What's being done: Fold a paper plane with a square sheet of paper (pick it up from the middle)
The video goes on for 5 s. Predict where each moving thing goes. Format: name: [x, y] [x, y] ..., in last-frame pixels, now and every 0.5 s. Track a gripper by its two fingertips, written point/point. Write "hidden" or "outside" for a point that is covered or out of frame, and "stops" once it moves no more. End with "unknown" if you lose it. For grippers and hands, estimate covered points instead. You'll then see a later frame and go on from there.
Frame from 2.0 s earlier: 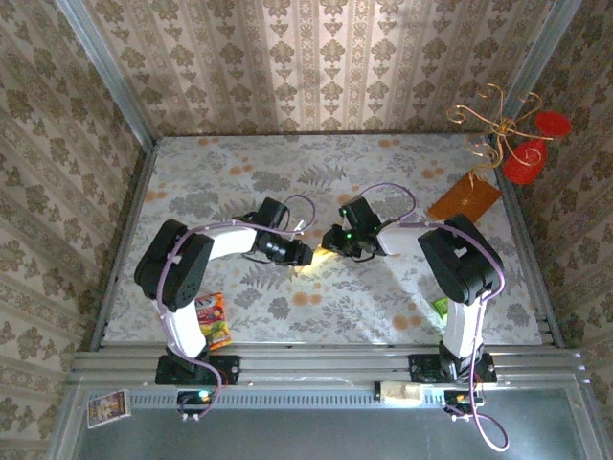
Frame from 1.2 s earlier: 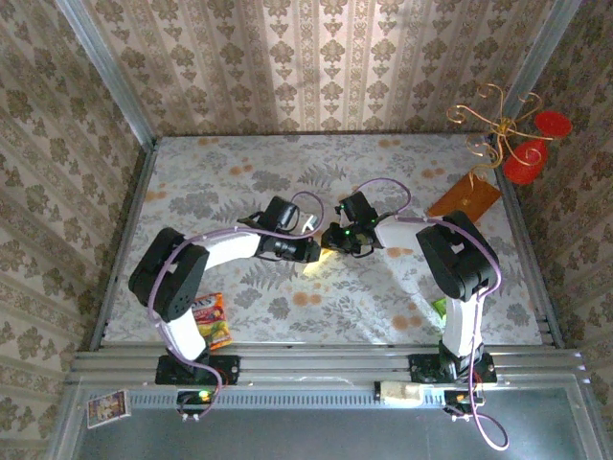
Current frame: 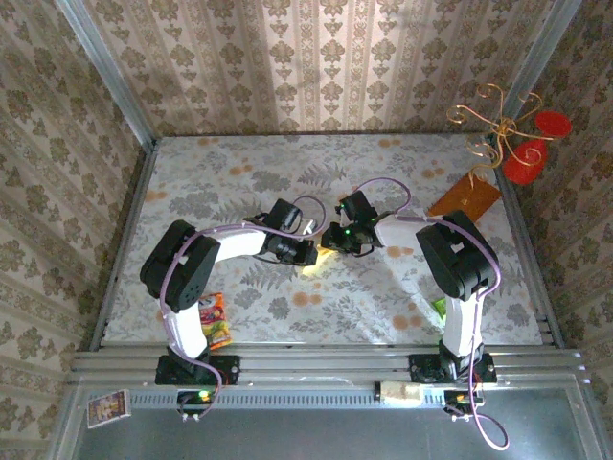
robot's left gripper: [315, 262]/[316, 262] [314, 263]/[316, 263] [314, 263]/[316, 263] [314, 263]/[316, 263] [317, 258]/[319, 258] [318, 263]/[319, 263] [317, 264]/[318, 264] [314, 267]/[314, 267] [309, 271]/[309, 271] [301, 276]/[301, 276] [301, 268]/[301, 268]

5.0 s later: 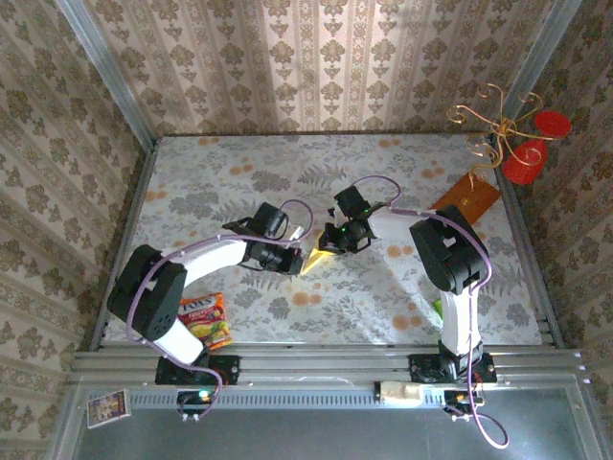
robot's left gripper: [300, 270]/[300, 270] [312, 261]/[313, 261] [313, 262]/[313, 262] [313, 262]/[313, 262] [314, 262]/[314, 262] [314, 262]/[314, 262] [317, 258]/[317, 258] [326, 253]/[326, 253] stops
robot's right gripper: [322, 250]/[323, 250] [320, 251]/[321, 252] [327, 246]/[328, 247] [337, 236]/[339, 237] [343, 228]/[360, 231] [339, 231]/[358, 234] [344, 234]/[355, 235] [345, 234]/[355, 235] [346, 234]/[355, 235] [347, 235]/[355, 236] [357, 237]/[367, 239]

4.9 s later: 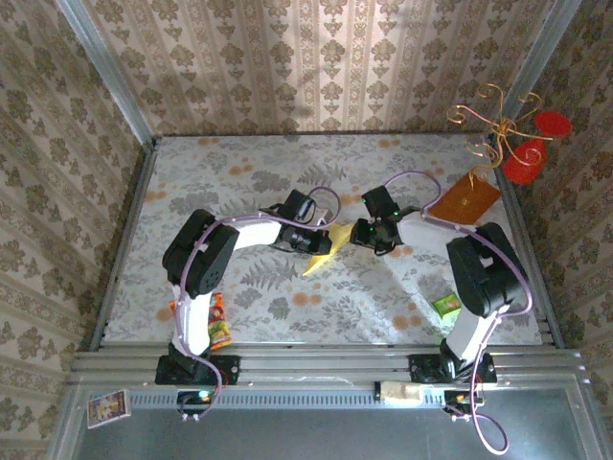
robot's left gripper: [330, 252]/[330, 252] [330, 252]/[330, 252] [330, 252]/[330, 252] [330, 253]/[330, 253] [330, 253]/[330, 253] [325, 253]/[329, 253] [271, 225]/[288, 221] [243, 234]/[271, 228] [242, 235]/[270, 229] [243, 241]/[271, 234] [243, 241]/[271, 234]
robot's right gripper: [357, 238]/[368, 241] [340, 238]/[340, 238] [337, 240]/[337, 241] [339, 240]/[340, 240] [359, 228]/[360, 228] [370, 223]/[373, 225] [344, 226]/[364, 233] [318, 240]/[347, 243] [327, 243]/[351, 247] [342, 249]/[353, 252] [347, 245]/[350, 246]

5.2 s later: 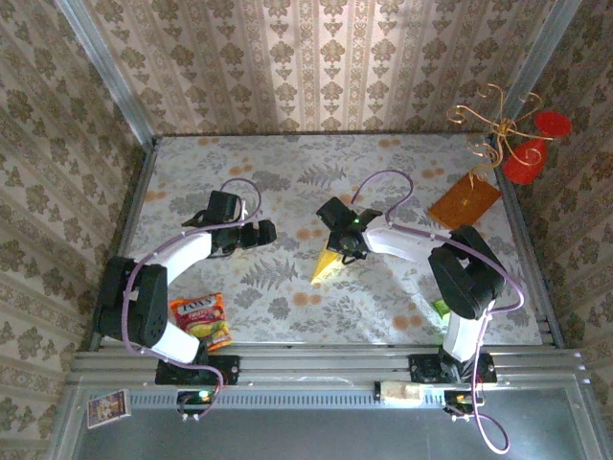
yellow paper plane: [333, 254] [312, 237] [296, 237] [308, 250] [312, 249] [313, 250] [311, 247] [309, 244] [308, 245] stops
robot's left gripper: [243, 242]/[272, 235] [239, 234]/[267, 226] [238, 228]/[267, 220] [265, 247]/[291, 239] [287, 249]/[307, 245] [294, 244]/[304, 242] [297, 246]/[298, 246] [291, 241]/[291, 241] stops
robot's right gripper: [347, 243]/[348, 243] [316, 220]/[317, 220] [307, 233]/[307, 233] [327, 245]/[327, 245] [326, 242]/[326, 242] [326, 242]/[326, 242] [326, 242]/[326, 242] [327, 234]/[327, 235] [329, 240]/[329, 240] [330, 237]/[337, 240] [310, 249]/[328, 247]

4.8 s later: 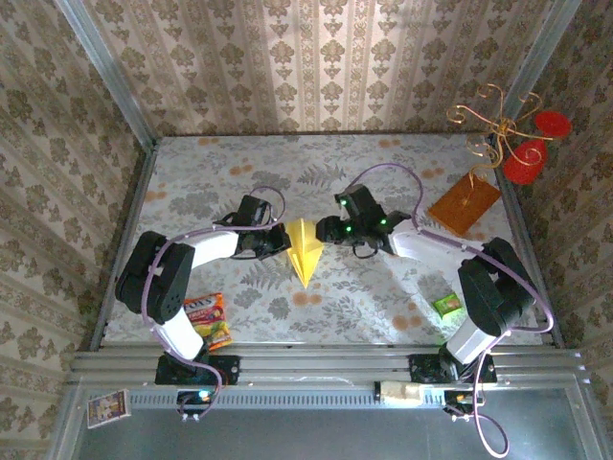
yellow paper plane: [305, 247] [305, 248] [305, 248] [305, 248] [306, 249] [306, 249] [306, 249] [308, 250] [309, 250] [329, 212] [333, 192]
robot's left gripper: [290, 245]/[290, 245] [291, 244]/[291, 244] [292, 245]/[292, 245] [292, 245]/[292, 245] [291, 245]/[292, 244] [267, 241]/[281, 233] [243, 243]/[263, 231] [242, 246]/[263, 234] [242, 247]/[263, 235] stops
robot's right gripper: [320, 231]/[334, 233] [298, 264]/[318, 259] [298, 264]/[316, 260] [305, 261]/[316, 259] [304, 260]/[312, 260] [303, 261]/[311, 260] [306, 260]/[312, 259] [306, 260]/[313, 260] [309, 261]/[312, 260] [330, 222]/[332, 222] [335, 204]/[338, 204]

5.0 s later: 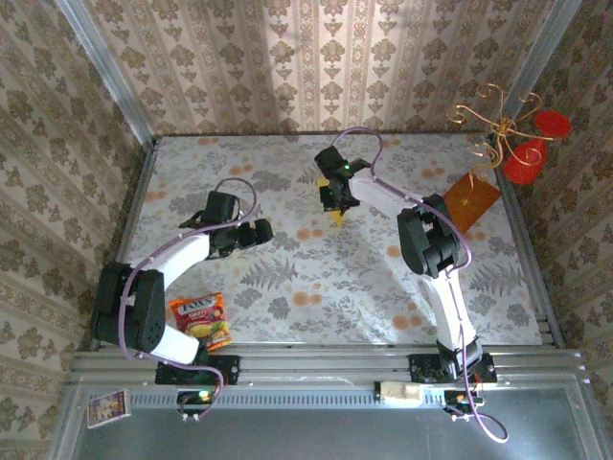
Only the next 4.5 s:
robot's left gripper: [239, 243]/[268, 234] [241, 245]/[270, 237] [241, 246]/[270, 237] [241, 247]/[270, 239] [241, 248]/[270, 239] [231, 233]/[262, 225] [188, 218]/[222, 207] [151, 239]/[186, 227] [173, 227]/[206, 222] [183, 215]/[216, 214]
robot's right gripper: [335, 204]/[338, 204] [334, 211]/[340, 209] [332, 214]/[341, 212] [332, 212]/[345, 211] [331, 209]/[345, 209] [330, 193]/[350, 193] [381, 204]/[418, 207] [449, 223]/[485, 235] [425, 216]/[460, 220] [413, 216]/[446, 217]

